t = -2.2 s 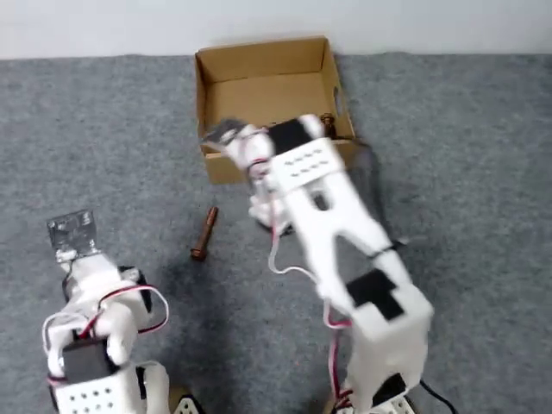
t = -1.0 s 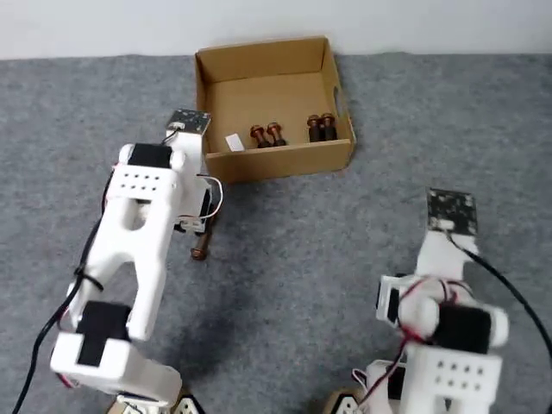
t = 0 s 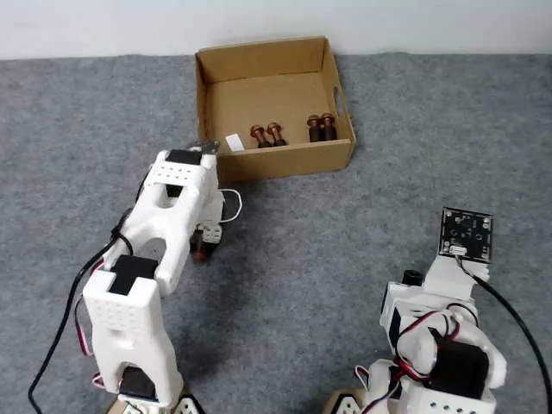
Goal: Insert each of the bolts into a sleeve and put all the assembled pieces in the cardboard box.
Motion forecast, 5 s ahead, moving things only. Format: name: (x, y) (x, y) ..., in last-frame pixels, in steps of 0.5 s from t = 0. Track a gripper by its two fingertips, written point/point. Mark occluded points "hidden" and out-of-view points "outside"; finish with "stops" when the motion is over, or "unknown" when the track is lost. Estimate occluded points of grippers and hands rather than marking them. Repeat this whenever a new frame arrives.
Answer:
copper bolt: (204, 236) (187, 217) (190, 223) (196, 232) (196, 232) (197, 233) (198, 234) (203, 229) hidden hidden (212, 220)
black sleeve: (411, 281) (411, 280) (411, 279) (411, 279) (410, 280) (409, 281) (409, 281) (410, 280) (412, 279) (378, 264) (319, 273)
left gripper: (195, 244)/(210, 248) (189, 217)/(194, 228) (185, 216)/(198, 204) (180, 219)/(214, 203) (180, 219)/(203, 235) (190, 223)/(198, 252) (201, 226)/(205, 249) (213, 218)/(217, 231) (235, 190)/(244, 198) (233, 185)/(245, 190) (210, 198)/(229, 200)
right gripper: (400, 286)/(419, 288) (400, 285)/(419, 287) (399, 285)/(418, 286) (399, 285)/(418, 286) (398, 285)/(417, 287) (397, 285)/(416, 286) (396, 285)/(416, 285) (397, 282)/(417, 284) (399, 279)/(419, 281) (365, 263)/(386, 264) (307, 275)/(328, 270)

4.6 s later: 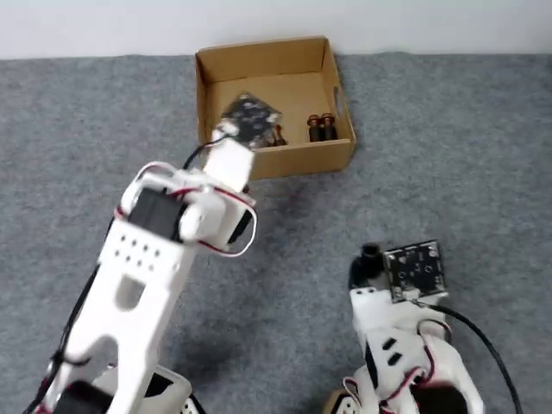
copper bolt: hidden (212, 220) (211, 242) (221, 255) (240, 266) (244, 273) (253, 294) (262, 294) (319, 260) (368, 228) (358, 147)
black sleeve: (371, 260) (306, 276) (277, 290) (262, 290) (261, 292) (262, 292) (262, 296) (264, 298) (317, 265) (366, 234) (356, 153)
left gripper: (233, 185)/(245, 189) (205, 202)/(225, 203) (190, 231)/(217, 229) (198, 244)/(227, 242) (221, 251)/(247, 252) (226, 263)/(252, 264) (237, 285)/(260, 292) (229, 276)/(258, 289) (172, 256)/(185, 260) (160, 262)/(168, 263) (163, 273)/(171, 274)
right gripper: (358, 260)/(379, 260) (295, 278)/(316, 273) (266, 296)/(286, 285) (252, 297)/(270, 282) (250, 297)/(267, 281) (252, 298)/(267, 281) (253, 303)/(267, 284) (253, 302)/(270, 280) (305, 259)/(328, 250) (351, 222)/(376, 225) (341, 145)/(367, 148)

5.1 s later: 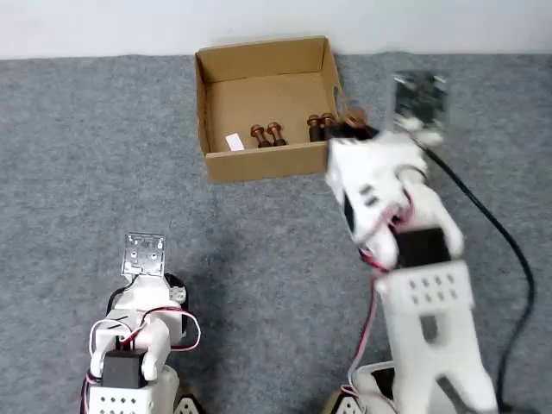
copper bolt: (354, 129) (321, 125) (288, 122) (288, 125) (293, 138) hidden (302, 139) stops
black sleeve: (351, 135) hidden hidden hidden hidden hidden (303, 143) stops
right gripper: (336, 128)/(362, 129) (306, 124)/(327, 124) (276, 120)/(292, 118) (275, 125)/(292, 122) (281, 143)/(306, 135) (283, 141)/(306, 134) (318, 152)/(341, 149) (356, 223)/(376, 222) (371, 262)/(385, 262) (368, 276)/(379, 276) (365, 286)/(374, 285)

